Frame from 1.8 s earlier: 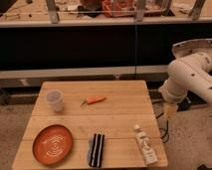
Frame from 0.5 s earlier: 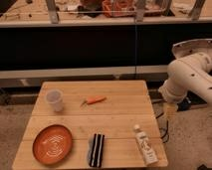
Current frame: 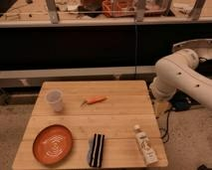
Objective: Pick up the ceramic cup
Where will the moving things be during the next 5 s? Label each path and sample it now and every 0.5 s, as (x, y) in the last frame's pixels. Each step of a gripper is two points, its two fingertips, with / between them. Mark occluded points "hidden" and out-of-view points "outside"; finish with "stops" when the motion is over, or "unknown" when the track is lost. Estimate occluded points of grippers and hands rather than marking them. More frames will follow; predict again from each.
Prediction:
robot's right gripper: (157, 116)/(150, 92) (144, 111)/(135, 87) (134, 108)/(123, 85) (121, 104)/(108, 82) (110, 101)/(95, 81) (101, 98)/(84, 79) (95, 96)/(77, 79) (89, 95)/(70, 78) (82, 95)/(62, 79) (76, 95)/(56, 80) (72, 95)/(52, 80)

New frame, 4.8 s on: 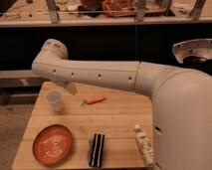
robot's right gripper: (74, 95)/(55, 80) (70, 94)/(50, 80) (68, 95)/(48, 81) (67, 96)/(48, 83) (66, 97)/(46, 85) (66, 98)/(46, 87) (67, 99)/(46, 88) (68, 103)/(48, 92) (67, 106)/(47, 96) (66, 106)/(46, 97) (64, 105)/(48, 97)

